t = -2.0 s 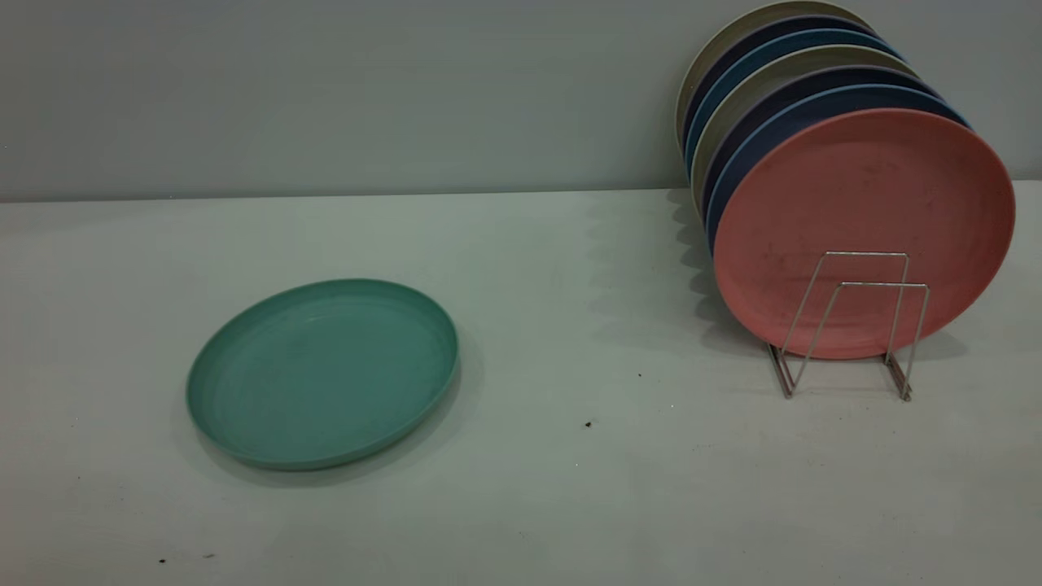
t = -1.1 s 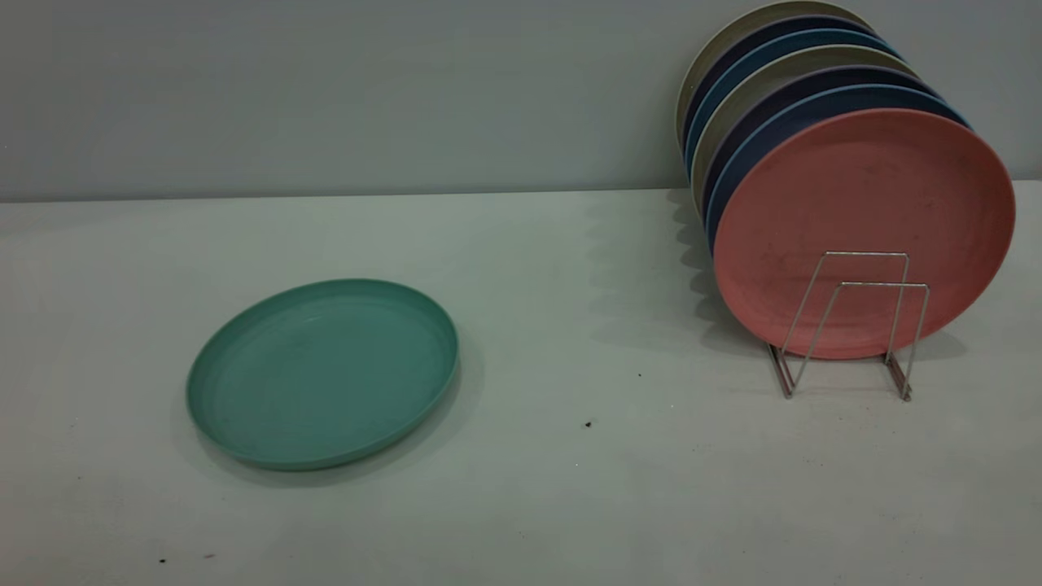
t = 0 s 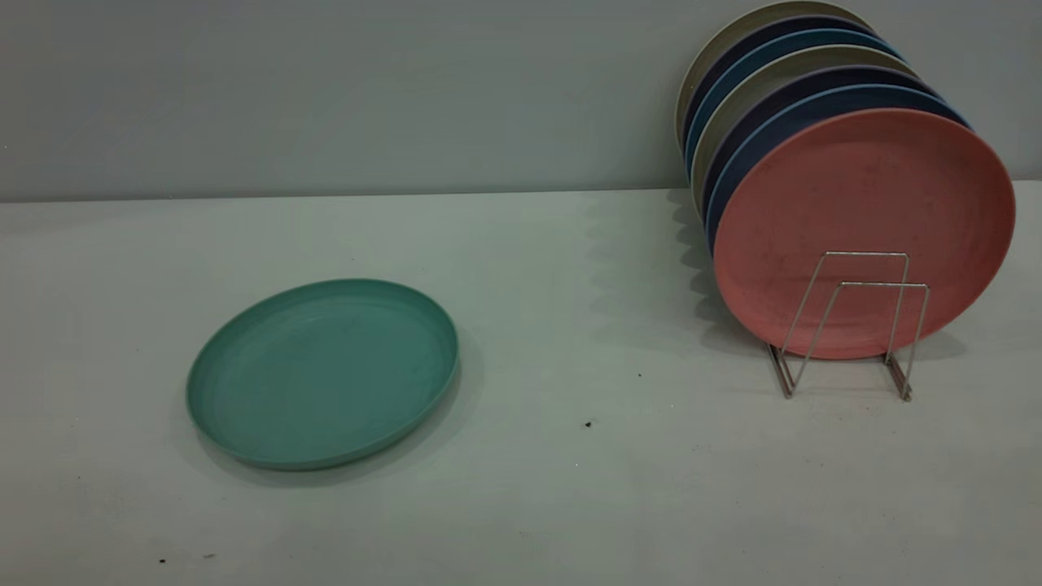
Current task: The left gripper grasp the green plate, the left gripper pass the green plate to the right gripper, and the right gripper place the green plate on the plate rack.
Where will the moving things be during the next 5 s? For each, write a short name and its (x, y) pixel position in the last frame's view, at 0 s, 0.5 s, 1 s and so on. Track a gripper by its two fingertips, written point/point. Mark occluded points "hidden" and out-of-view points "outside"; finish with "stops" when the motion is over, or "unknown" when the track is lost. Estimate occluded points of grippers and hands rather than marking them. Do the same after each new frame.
green plate: (322, 373) (322, 373) (322, 373) (322, 373) (322, 373) (322, 373) (327, 366) (344, 339) (360, 304) (469, 252) (558, 279)
robot's left gripper: outside outside outside (115, 343)/(179, 301) (143, 407)/(190, 358) (188, 458)/(230, 410) (209, 426)/(231, 400) (232, 398)/(233, 397) (238, 339)/(239, 338) (337, 248)/(338, 248) (417, 270)/(418, 269)
robot's right gripper: outside outside outside outside outside outside outside outside outside (848, 198)/(881, 214) (786, 294)/(814, 299)

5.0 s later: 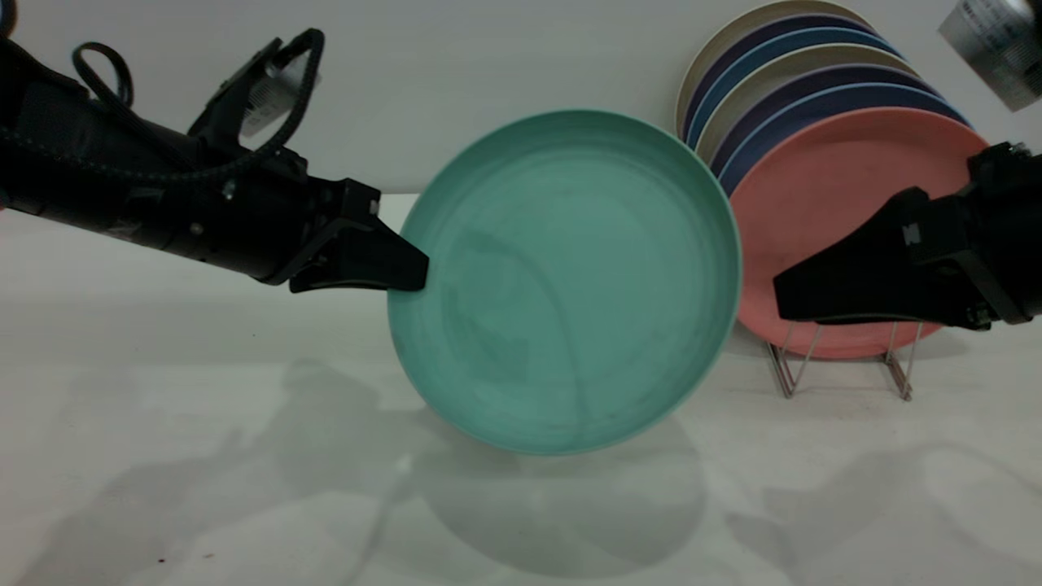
green plate: (565, 282) (597, 278) (673, 287) (684, 291) (690, 294) (696, 297) (791, 364) (833, 286) (895, 206) (904, 150) (928, 121)
robot's left gripper: (420, 271)/(421, 271) (444, 276)/(445, 275) (508, 286)/(509, 286) (514, 274)/(516, 274) (487, 274)/(501, 266) (368, 291)/(395, 249) (143, 334)/(198, 315) (120, 300)/(178, 284) (113, 303)/(171, 289) stops
robot's right gripper: (783, 297)/(811, 302) (768, 254)/(795, 260) (761, 225)/(785, 235) (771, 230)/(781, 236) (781, 241)/(788, 244) (787, 245)/(794, 247) (837, 275)/(841, 270) (856, 168)/(856, 157) (907, 112)/(906, 101) (957, 35)/(957, 25) (963, 1)/outside

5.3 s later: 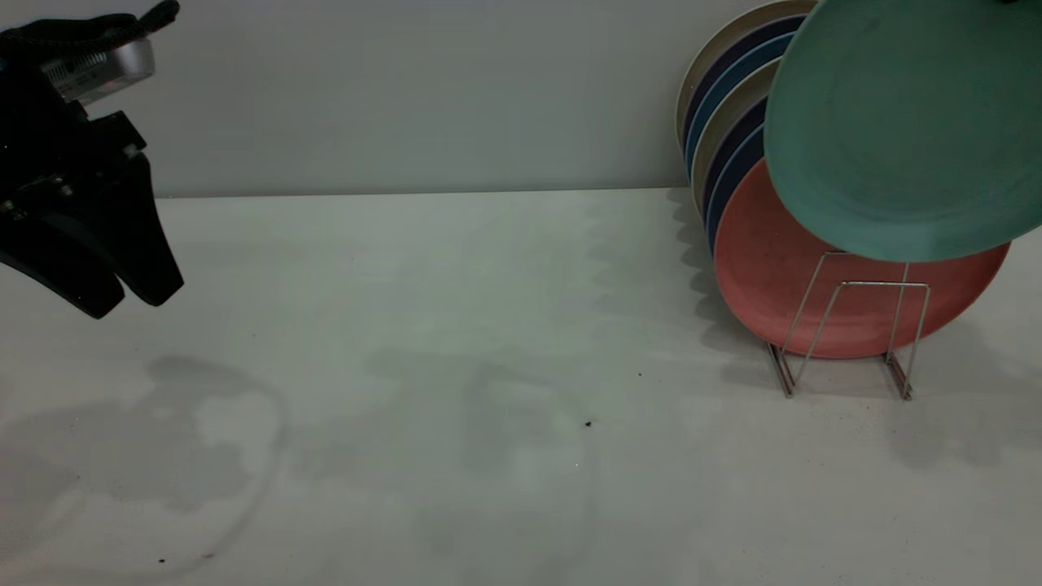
green plate: (943, 107) (942, 127) (941, 146) (937, 168) (926, 194) (916, 220) (886, 256) stops
robot's left gripper: (111, 302)/(168, 289) (111, 301)/(168, 289) (112, 300)/(169, 288) (113, 299)/(171, 285) (115, 295)/(172, 282) (116, 291)/(175, 279) (119, 288)/(178, 275) (97, 292)/(157, 284) outside/(55, 298) outside outside
robot's right gripper: outside (990, 16)/(990, 7) (986, 37)/(986, 28) (972, 77)/(972, 69) (959, 111)/(959, 98) (937, 116)/(938, 87) (917, 117)/(915, 90) (885, 59)/(900, 64) (988, 117)/(1018, 135) outside outside

